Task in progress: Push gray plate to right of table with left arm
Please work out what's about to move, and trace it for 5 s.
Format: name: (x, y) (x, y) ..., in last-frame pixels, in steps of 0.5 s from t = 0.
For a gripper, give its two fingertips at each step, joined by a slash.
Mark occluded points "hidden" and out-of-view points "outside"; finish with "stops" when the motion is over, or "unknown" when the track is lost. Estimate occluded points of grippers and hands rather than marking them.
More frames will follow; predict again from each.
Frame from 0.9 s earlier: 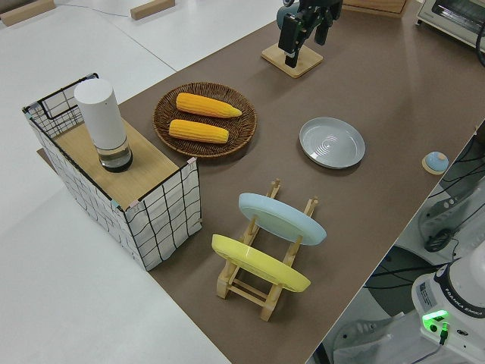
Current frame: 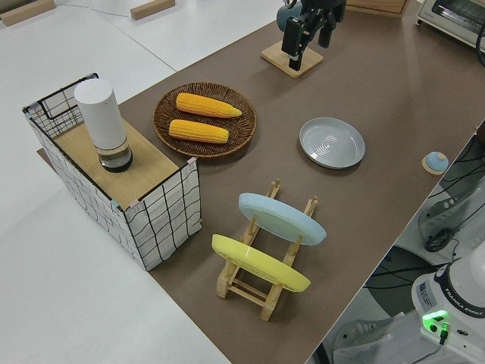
gray plate: (332, 143) (332, 143) (332, 143) (332, 143) (332, 143) (332, 143) (333, 142) (334, 142) (338, 138) (345, 132) (358, 118)
black robot gripper: (295, 69)/(324, 46) (296, 84)/(323, 61) (297, 98)/(322, 76) (299, 116)/(322, 94) (302, 144)/(323, 123) (309, 164)/(329, 144) (312, 167)/(326, 152) (315, 166)/(321, 158) (321, 160)/(325, 155) (328, 152)/(332, 147) (343, 136)/(346, 132)

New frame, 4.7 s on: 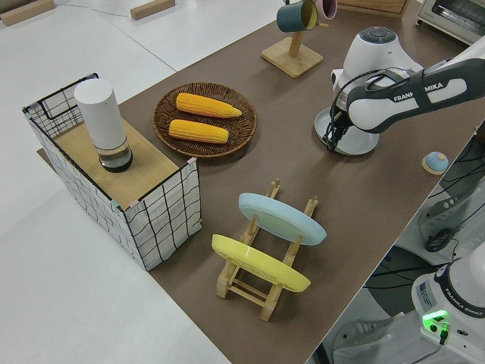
gray plate: (347, 130) (363, 112) (378, 96) (392, 85) (406, 74) (411, 71) stops
black robot gripper: (330, 149)/(334, 145) (349, 130)/(352, 125) (366, 114)/(369, 109) (382, 102)/(385, 98) (397, 91)/(401, 86) (397, 89)/(403, 81) (391, 89)/(400, 77) (385, 90)/(397, 74) (371, 87)/(385, 71) (349, 87)/(367, 72) (324, 90)/(346, 74)

